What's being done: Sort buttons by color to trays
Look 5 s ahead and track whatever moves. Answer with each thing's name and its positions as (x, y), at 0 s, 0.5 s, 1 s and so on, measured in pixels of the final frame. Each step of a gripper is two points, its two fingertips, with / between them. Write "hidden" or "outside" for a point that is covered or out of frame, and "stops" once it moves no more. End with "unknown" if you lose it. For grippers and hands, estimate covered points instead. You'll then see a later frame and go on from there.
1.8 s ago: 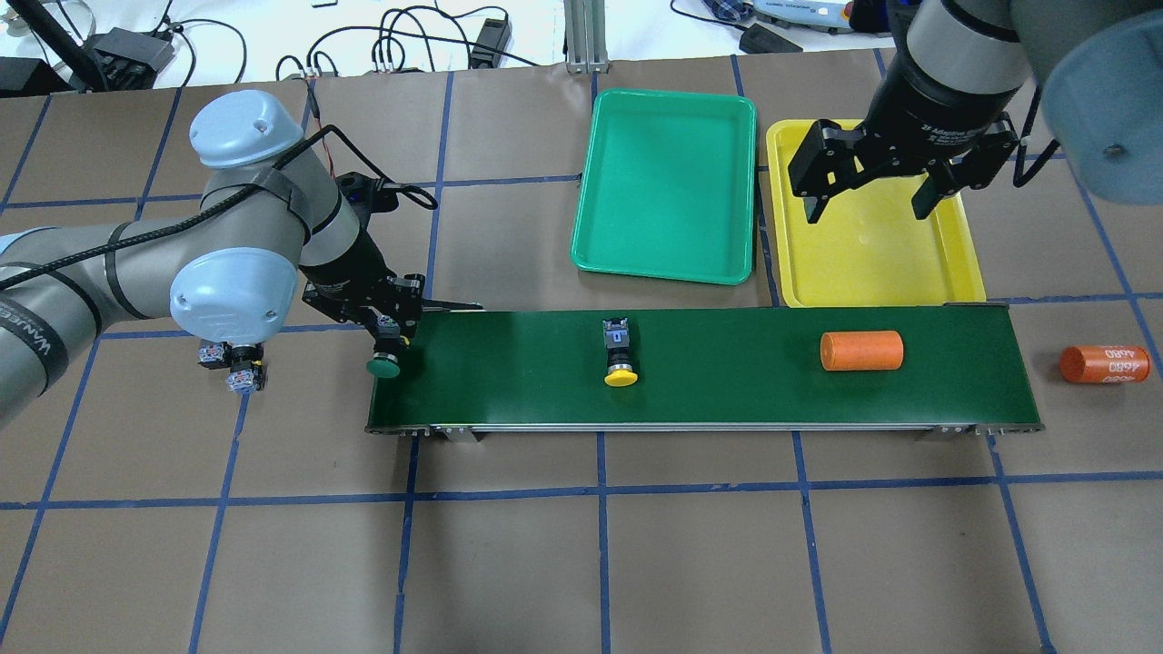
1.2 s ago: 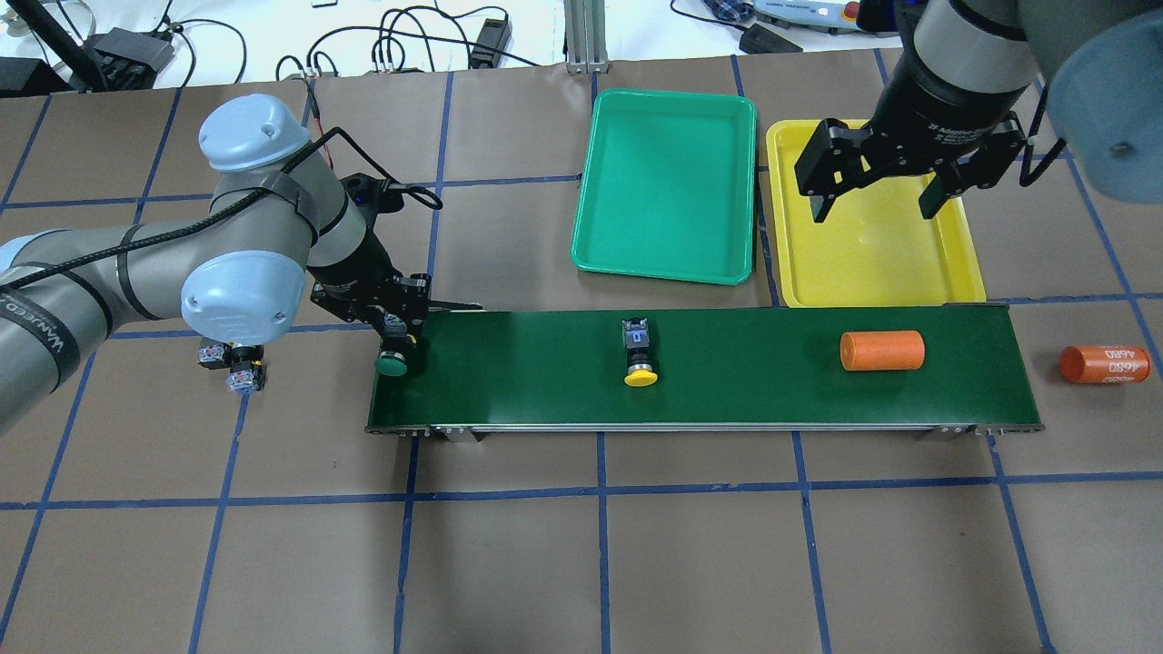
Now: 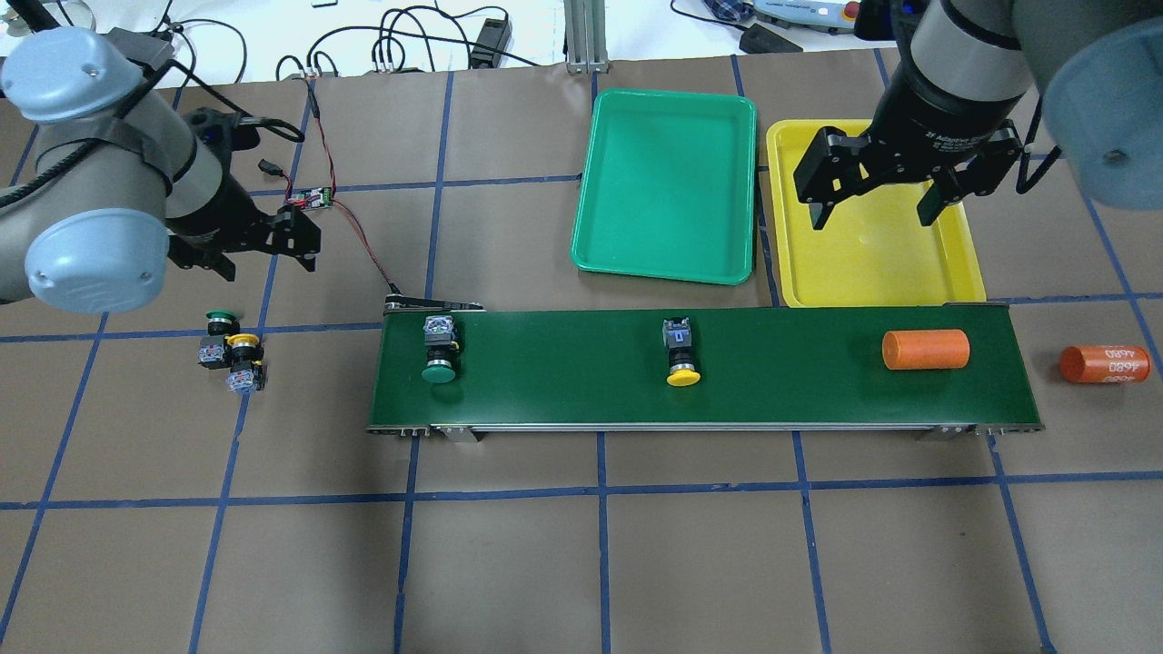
yellow push button: (680, 352) (698, 352) (716, 352) (733, 352) (749, 352) (767, 352) (784, 352) (797, 352) (805, 329) (851, 257) (879, 231)
green push button: (440, 349) (456, 349) (473, 349) (489, 349) (506, 349) (523, 349) (539, 349) (554, 349) (571, 349) (588, 349) (604, 349)
yellow push button: (245, 363) (245, 363) (245, 363) (245, 363) (244, 359) (248, 322) (302, 304) (366, 318) (393, 339) (406, 353) (420, 357)
plain orange cylinder: (925, 349) (943, 349) (961, 349) (980, 349) (999, 349) (1020, 349) (1048, 359) (1076, 386) (1080, 416) (1075, 429) (1074, 431)
orange cylinder with white print: (1105, 365) (1105, 365) (1105, 365) (1105, 365) (1105, 365) (1105, 365) (1105, 365) hidden (1121, 340) stops
robot's left gripper: (233, 277)/(306, 268) (187, 335)/(256, 326) (200, 364)/(264, 350) (215, 374)/(272, 360) (233, 372)/(261, 365) (233, 327)/(262, 322) (281, 303)/(313, 301) (360, 325)/(391, 327) (379, 342)/(409, 345) (392, 358)/(421, 360) (359, 336)/(426, 340)
robot's right gripper: (820, 220)/(918, 218) (821, 218)/(920, 215) (811, 237)/(907, 234) (781, 310)/(863, 308) (754, 345)/(829, 347) (740, 346)/(810, 350) (750, 349)/(806, 351) (767, 347)/(819, 346) (789, 329)/(815, 328) (823, 248)/(849, 245) (900, 217)/(924, 212)

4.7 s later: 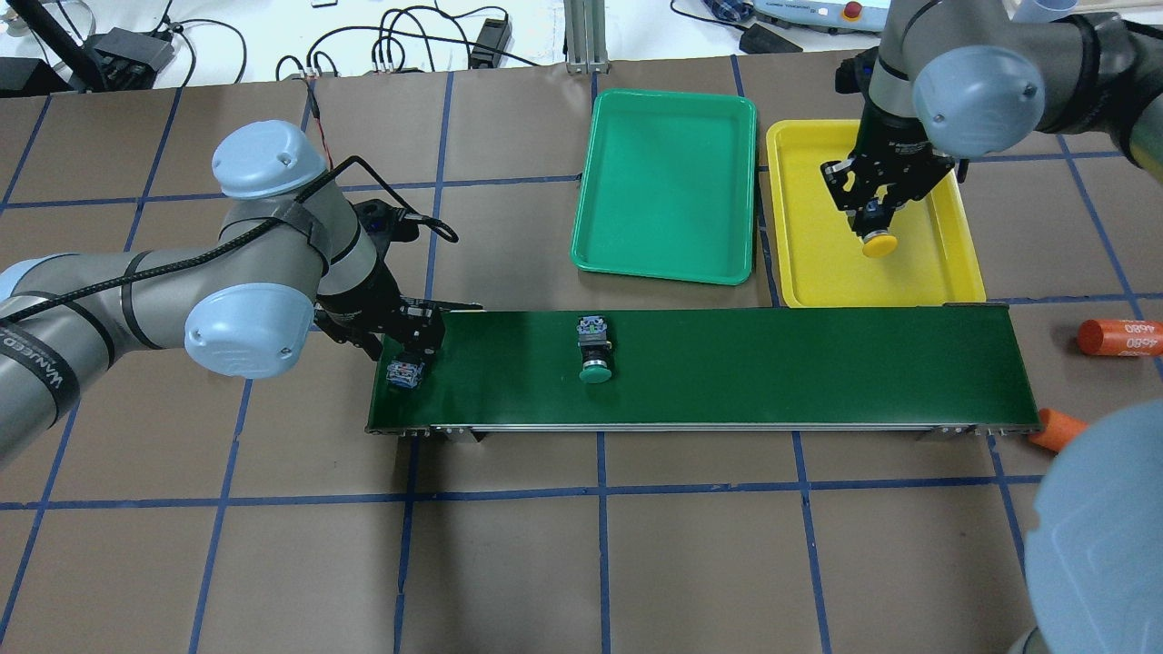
yellow push button: (874, 223) (882, 236) (891, 249) (899, 261) (899, 262) hidden hidden hidden hidden hidden hidden
green push button: (594, 349) (610, 349) (626, 349) (643, 349) (659, 349) (676, 349) (693, 349) (710, 349) (727, 349) (743, 349) (758, 349)
yellow push button: (411, 358) (427, 357) (443, 356) (459, 354) (475, 354) (493, 354) (508, 354) (524, 354) (541, 354) (556, 354) (572, 354)
green push button: hidden hidden hidden (218, 340) (218, 340) (218, 339) (216, 325) (279, 320) (348, 316) (376, 336) (391, 344)
robot's left gripper: (384, 356)/(427, 359) (332, 313)/(403, 317) (196, 298)/(268, 298) (163, 309)/(230, 305) (166, 333)/(228, 326) (184, 340)/(237, 334) (210, 325)/(235, 322) (245, 293)/(273, 293) (338, 310)/(367, 312) (373, 335)/(401, 338) (382, 351)/(409, 354)
robot's right gripper: (856, 225)/(881, 222) (919, 221)/(942, 216) (925, 236)/(967, 228) (901, 239)/(960, 230) (876, 303)/(942, 296) (825, 340)/(891, 335) (800, 349)/(866, 341) (790, 347)/(856, 344) (770, 339)/(835, 346) (747, 334)/(812, 341) (736, 335)/(798, 338)

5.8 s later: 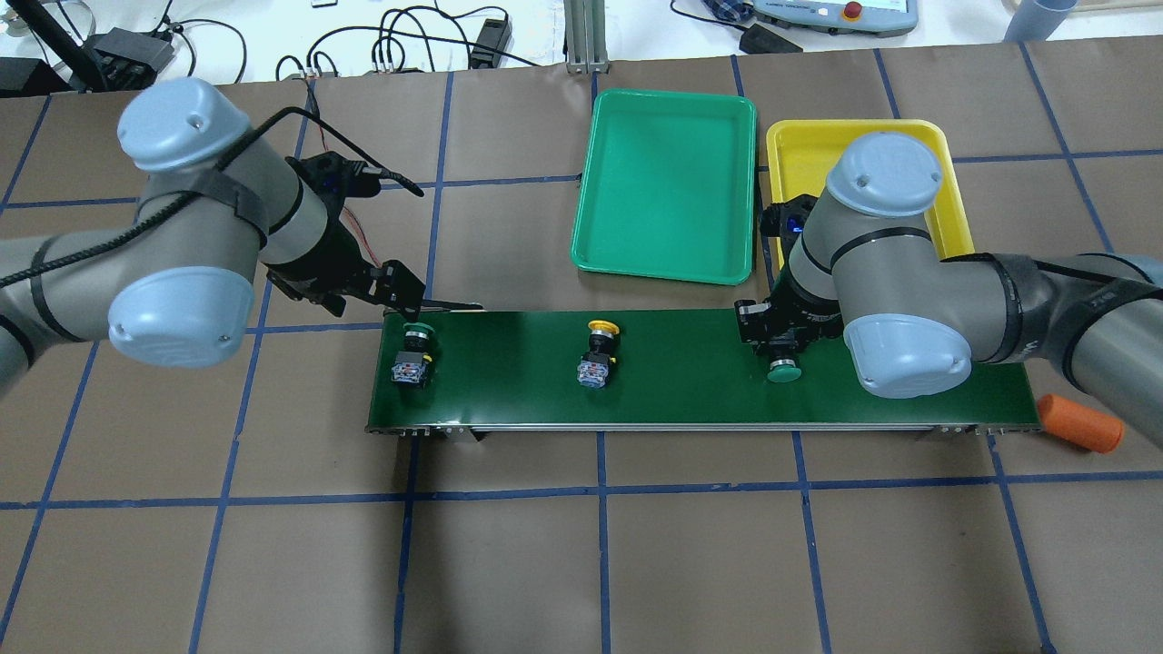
green push button: (781, 349) (797, 315) (815, 269) (782, 224) (735, 225) (720, 236) stops
yellow push button: (598, 354) (613, 354) (630, 354) (648, 354) (665, 354) (682, 354) (699, 354) (716, 354) (733, 354) (751, 354) (769, 354)
green push button: (413, 354) (429, 354) (445, 354) (463, 354) (479, 354) (495, 354) (512, 354) (528, 354) (545, 354) (563, 354) (580, 354)
robot's left gripper: (346, 313)/(414, 318) (256, 271)/(341, 276) (177, 287)/(279, 291) (177, 294)/(281, 289) (210, 287)/(308, 273) (228, 279)/(323, 267) (257, 276)/(353, 272) (255, 284)/(352, 281) stops
robot's right gripper: (755, 343)/(801, 342) (768, 318)/(800, 317) (796, 264)/(830, 262) (772, 216)/(804, 216) (706, 212)/(741, 212) (701, 209)/(764, 208) (773, 210)/(848, 207) (823, 303)/(896, 298) (823, 340)/(889, 339) (790, 341)/(853, 350) (752, 334)/(812, 341)

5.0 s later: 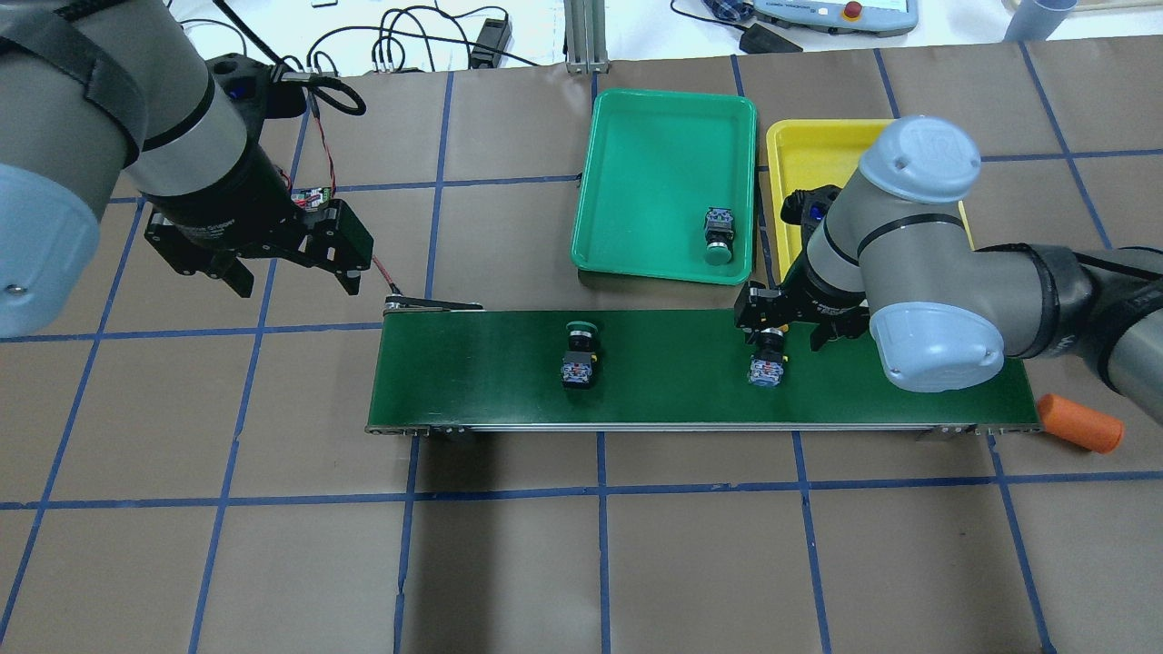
yellow push button: (769, 354) (785, 354) (801, 332) (819, 247) (834, 240) (849, 236) (864, 233) stops
green push button: (580, 354) (596, 354) (615, 354) (632, 354) (649, 354) (666, 354) (684, 354) (701, 354) (719, 354) (735, 354) (753, 354)
robot's right gripper: (753, 334)/(812, 341) (760, 338)/(809, 342) (786, 315)/(811, 316) (806, 236)/(830, 235) (854, 196)/(882, 192) (855, 206)/(909, 199) (858, 296)/(912, 291) (844, 362)/(896, 357) (827, 360)/(896, 356) (814, 355)/(886, 356) (777, 358)/(848, 366)

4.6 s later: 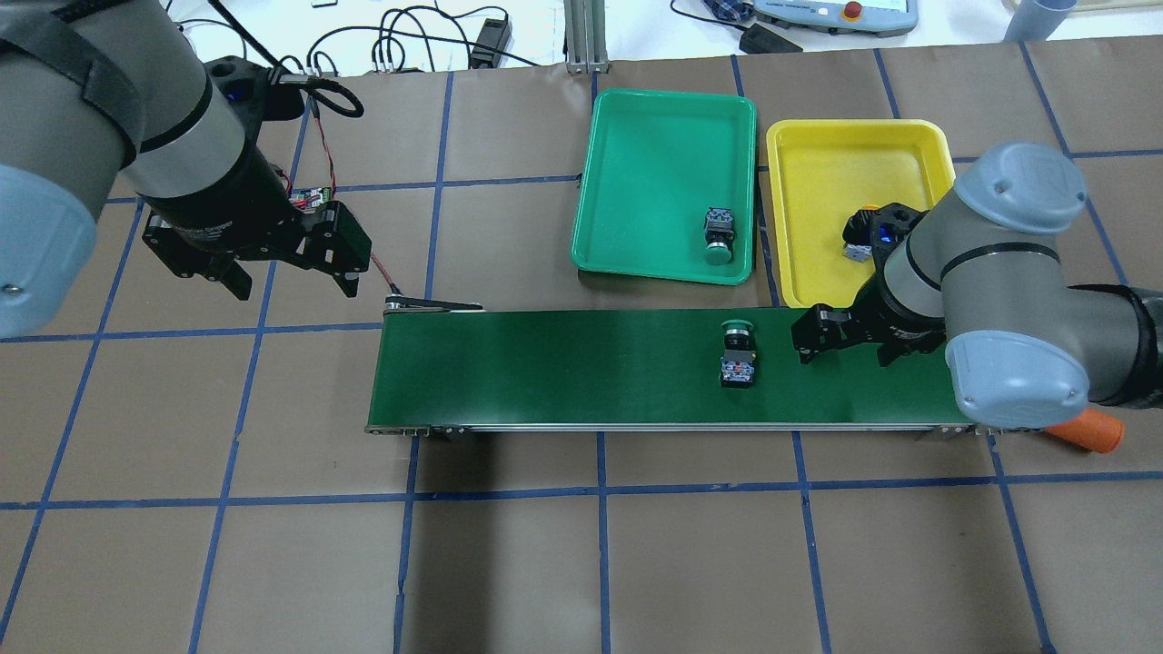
green push button: (738, 354) (755, 354) (774, 354) (793, 354) (802, 323) (774, 236) (690, 210) (676, 233) stops
robot's left gripper: (253, 292)/(351, 289) (254, 292)/(351, 289) (256, 292)/(353, 289) (263, 291)/(359, 288) (265, 293)/(361, 290) (265, 303)/(361, 301) (265, 308)/(360, 305) (264, 308)/(360, 305) (258, 308)/(354, 305) (225, 298)/(324, 293) (194, 309)/(295, 302)
robot's right gripper: (809, 354)/(881, 356) (775, 358)/(845, 366) (758, 362)/(828, 370) (764, 363)/(831, 368) (791, 348)/(823, 350) (759, 249)/(790, 249) (687, 180)/(719, 178) (673, 168)/(734, 164) (716, 165)/(796, 161) (776, 181)/(871, 176) (792, 172)/(891, 164)

